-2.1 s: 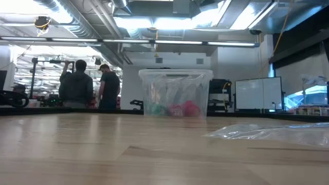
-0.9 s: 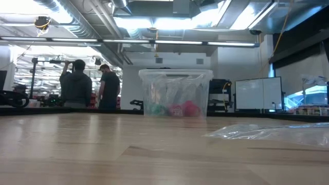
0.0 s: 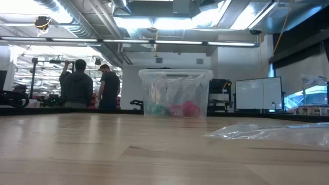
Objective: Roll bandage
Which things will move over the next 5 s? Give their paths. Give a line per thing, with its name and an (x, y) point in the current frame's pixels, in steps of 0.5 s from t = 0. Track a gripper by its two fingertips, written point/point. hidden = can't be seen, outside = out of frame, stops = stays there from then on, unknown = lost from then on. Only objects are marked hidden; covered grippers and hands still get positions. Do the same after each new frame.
green bandage roll: hidden hidden hidden hidden hidden hidden hidden hidden (210, 116) (204, 116) (199, 116)
robot's left gripper: outside outside outside outside outside outside (196, 28)/(198, 28) (199, 113)/(201, 113) (190, 126)/(195, 126) (162, 101)/(169, 100) (201, 82)/(209, 81)
robot's right gripper: outside outside outside outside outside outside outside (203, 85)/(203, 86) (201, 101)/(202, 101) (198, 102)/(199, 102) (196, 102)/(196, 102)

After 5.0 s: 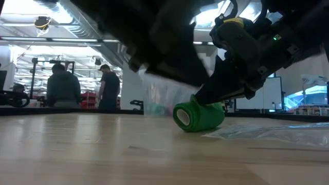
robot's left gripper: (201, 82)/(209, 81) (177, 105)/(184, 107) (182, 73)/(189, 72) (174, 107)/(180, 109) (176, 109)/(182, 111) (178, 109)/(184, 111) (179, 108)/(186, 110) (179, 108)/(186, 110) (180, 103)/(186, 104) (185, 92)/(191, 93) (185, 123)/(191, 125)
robot's right gripper: (196, 102)/(196, 102) (197, 102)/(197, 103) (197, 102)/(197, 103) (197, 102)/(197, 103) (189, 86)/(194, 89) (207, 70)/(209, 72) (215, 90)/(209, 89) (207, 105)/(205, 102) (218, 113)/(211, 112) (214, 112)/(208, 110) (213, 112)/(207, 110)

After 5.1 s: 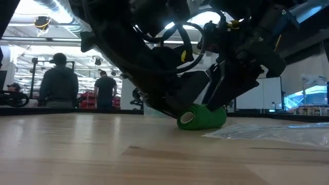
green bandage roll: (202, 116) (206, 115) (207, 114) (214, 115) (221, 116) (225, 115) (229, 113) stops
clear plastic bag: (275, 134) (275, 134) (275, 134) (275, 134) (275, 134) (277, 135) (281, 135) stops
robot's left gripper: (186, 122)/(192, 125) (188, 122)/(194, 125) (189, 121)/(195, 124) (200, 100)/(206, 101) (210, 103)/(217, 104) (209, 127)/(215, 129) (200, 88)/(205, 88) (215, 91)/(222, 90) (207, 127)/(214, 130) (184, 75)/(188, 74) (177, 66)/(180, 65)
robot's right gripper: (213, 109)/(207, 108) (210, 91)/(207, 89) (207, 112)/(205, 109) (223, 112)/(220, 106) (225, 109)/(222, 102) (226, 110)/(222, 103) (226, 109)/(222, 102) (225, 109)/(222, 102) (225, 110)/(222, 103) (224, 109)/(221, 102) (220, 79)/(217, 78)

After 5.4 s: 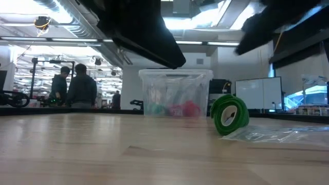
green bandage roll: (230, 115) (230, 115) (217, 116) (217, 116) (217, 116) (217, 116) (216, 116) (216, 116) (216, 116) (216, 116) (213, 116)
clear plastic bag: (283, 136) (283, 136) (282, 125) (283, 21) (282, 16) (281, 11) (280, 7) (280, 9) (280, 9) (265, 35) (259, 49)
robot's left gripper: (177, 66)/(181, 65) (181, 61)/(186, 59) (183, 61)/(188, 58) (213, 22)/(222, 13) (214, 3)/outside outside outside outside outside outside (199, 19)/(206, 7)
robot's right gripper: (249, 35)/(236, 51) outside/(309, 92) (325, 141)/(318, 139) (299, 18)/(297, 18) outside (258, 5)/(257, 5) outside outside outside (249, 25)/(248, 25) (255, 56)/(255, 56)

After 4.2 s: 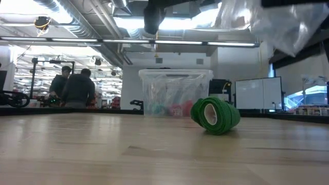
green bandage roll: (216, 116) (215, 116) (211, 116) (207, 117) stops
clear plastic bag: (273, 18) (260, 45) (259, 51) (259, 55) (258, 51) (259, 44) (294, 25) (296, 16) (299, 9) (301, 8) hidden
robot's left gripper: outside (215, 4)/outside (195, 24)/(200, 12) (194, 31)/(200, 21) (194, 31)/(200, 21) (191, 35)/(197, 25) (193, 42)/(198, 34) (210, 2)/outside outside outside outside
robot's right gripper: outside (252, 44)/(251, 44) (255, 54)/(254, 53) (255, 55)/(255, 54) (255, 53)/(254, 53) (255, 49)/(254, 48) outside outside outside outside outside

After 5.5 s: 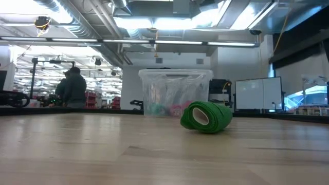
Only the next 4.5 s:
clear plastic bag: hidden hidden hidden hidden (184, 20) (186, 20) (158, 26) (143, 31) (154, 32) (166, 33)
robot's left gripper: outside outside outside outside outside outside outside outside (148, 7)/(148, 7) (151, 7)/(151, 7)

